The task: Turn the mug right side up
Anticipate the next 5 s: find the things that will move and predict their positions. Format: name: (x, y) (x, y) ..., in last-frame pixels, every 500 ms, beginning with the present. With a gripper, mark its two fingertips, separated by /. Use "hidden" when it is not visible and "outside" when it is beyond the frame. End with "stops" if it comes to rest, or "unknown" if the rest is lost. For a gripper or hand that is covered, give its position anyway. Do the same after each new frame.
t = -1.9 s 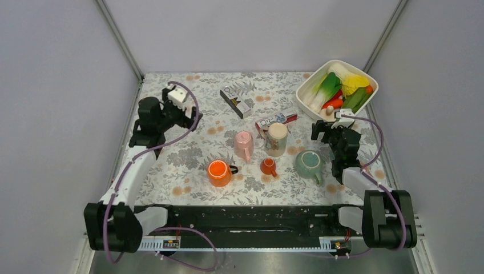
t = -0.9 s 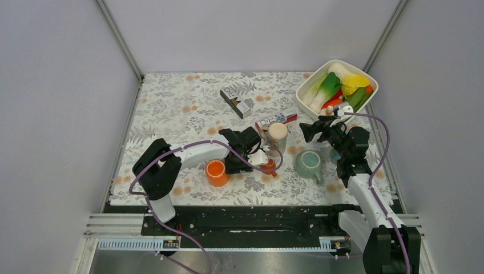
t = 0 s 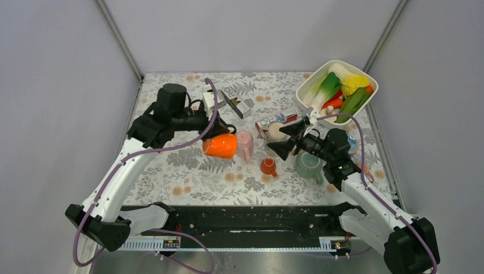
orange mug with black handle: (220, 145) (228, 150) (235, 153) (245, 156) (251, 149) (227, 120) (218, 110) (217, 111) (215, 113) (210, 112) (194, 111)
robot's left gripper: (229, 128)/(230, 130) (237, 130)/(237, 132) (231, 122)/(234, 142) (213, 119)/(224, 139) (221, 142)/(227, 164) (203, 126)/(218, 147) (198, 104)/(221, 116) (207, 101)/(207, 101) (204, 105)/(209, 107) (200, 102)/(202, 103) (184, 106)/(187, 107)
robot's right gripper: (268, 143)/(279, 128) (231, 147)/(236, 127) (232, 145)/(233, 143) (247, 148)/(247, 145) (242, 137)/(241, 135) (227, 110)/(228, 108) (227, 104)/(229, 103) (223, 109)/(226, 108) (221, 114)/(224, 114) (216, 110)/(219, 110) (212, 98)/(232, 97)

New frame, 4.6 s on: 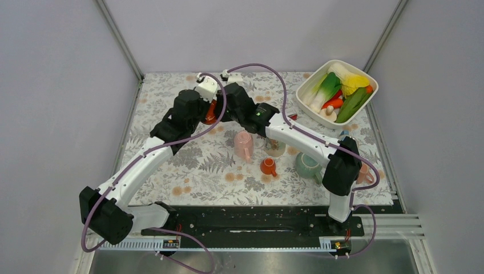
orange mug with black handle: (209, 112) (191, 111) (172, 75) (179, 83) stops
robot's left gripper: (201, 102)/(202, 102) (185, 106)/(187, 107) (164, 74)/(166, 74) (170, 84)/(172, 84) (166, 78)/(176, 78) (161, 64)/(179, 67) (180, 70)/(191, 74) (182, 75)/(187, 77) (185, 81)/(186, 81) (182, 83)/(182, 83) (185, 84)/(187, 86)
robot's right gripper: (216, 110)/(219, 110) (211, 98)/(232, 97) (225, 107)/(246, 103) (240, 121)/(260, 115) (244, 119)/(265, 113) (246, 121)/(267, 114) (248, 125)/(269, 118) (250, 125)/(270, 117) stops

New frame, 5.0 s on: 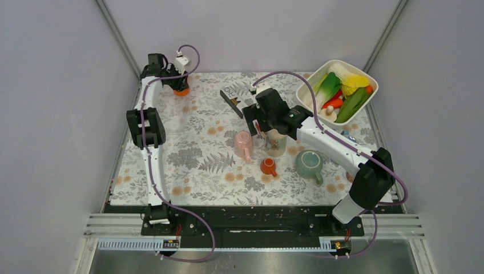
tall pink mug: (244, 145) (244, 145) (243, 145) (243, 145) (234, 146) (221, 112) (219, 100) (212, 94) (168, 87) (159, 94) (157, 97)
robot's left gripper: (184, 83)/(188, 87) (175, 72)/(189, 83) (165, 94)/(184, 102) (173, 120)/(191, 125) (178, 124)/(194, 128) (196, 105)/(206, 113) (214, 110)/(215, 112) (213, 99)/(213, 100) (169, 87)/(171, 88) (161, 98)/(162, 99) (159, 104)/(160, 105)
robot's right gripper: (251, 127)/(272, 118) (256, 130)/(276, 120) (248, 157)/(264, 149) (243, 158)/(252, 154) (236, 156)/(238, 155) (218, 125)/(220, 123) (215, 119)/(217, 117) (207, 123)/(220, 115) (215, 134)/(230, 125) (218, 139)/(234, 128) (217, 142)/(232, 130)

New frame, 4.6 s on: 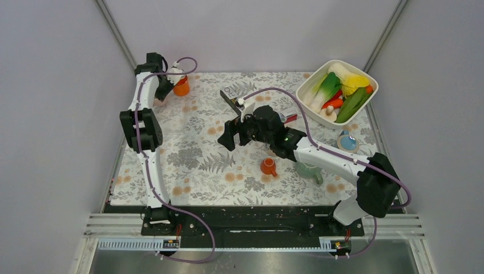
tall pink mug: (157, 95) (157, 97) (157, 98) (157, 99) (158, 99) (159, 99) (159, 100) (158, 97) (157, 88) (158, 84) (158, 82)
robot's left gripper: (161, 99)/(162, 100) (159, 104)/(160, 106) (158, 89)/(164, 104) (132, 81)/(149, 83) (146, 110)/(162, 107) (165, 95)/(179, 102) (160, 92)/(170, 98) (164, 101)/(165, 101) (161, 90)/(161, 91) (165, 87)/(165, 87) (164, 86)/(165, 86)
robot's right gripper: (218, 140)/(234, 129) (217, 142)/(232, 131) (216, 143)/(231, 131) (218, 147)/(233, 136) (224, 151)/(239, 140) (227, 153)/(241, 141) (229, 155)/(243, 143) (229, 155)/(243, 142) (227, 154)/(242, 142) stops

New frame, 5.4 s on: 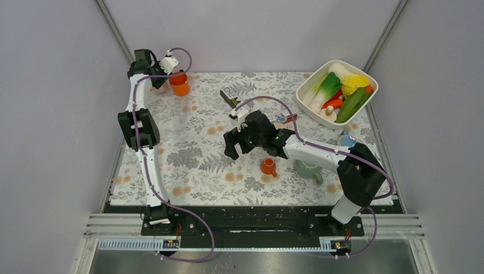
robot's left gripper: (159, 80)/(163, 83) (157, 76)/(163, 83) (157, 72)/(167, 82) (152, 60)/(167, 72) (154, 85)/(155, 86) (152, 88)/(153, 88) (146, 86)/(147, 86) (157, 108)/(166, 119) (171, 124)/(176, 138) (177, 132)/(178, 136) (183, 137)/(183, 140)
robot's right gripper: (225, 153)/(240, 141) (225, 153)/(240, 141) (226, 153)/(240, 142) (226, 153)/(240, 142) (229, 156)/(244, 144) (231, 155)/(246, 143) (231, 154)/(246, 143) (232, 154)/(247, 143) (234, 154)/(249, 143) (235, 155)/(250, 144) (240, 158)/(255, 146)

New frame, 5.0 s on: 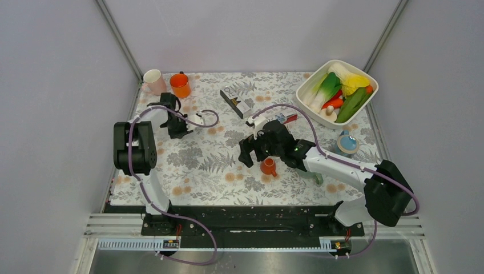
orange mug with black handle: (180, 85) (184, 96) (187, 104) stops
tall pink mug: (154, 82) (158, 94) (159, 101) hidden (160, 104) (161, 103) (157, 96) (157, 93) (157, 95) (159, 97) (158, 99)
robot's left gripper: (182, 135)/(182, 138) (188, 150)/(189, 154) (190, 160)/(191, 170) (178, 117)/(188, 135) (134, 84)/(154, 91) (143, 95)/(156, 100) (151, 89)/(151, 89) (152, 86)/(152, 86) (147, 87)/(158, 91) (143, 81)/(155, 87) (150, 89)/(159, 94)
robot's right gripper: (239, 158)/(254, 146) (245, 159)/(260, 147) (247, 162)/(263, 150) (248, 161)/(264, 149) (249, 163)/(264, 150) (247, 162)/(263, 149) stops

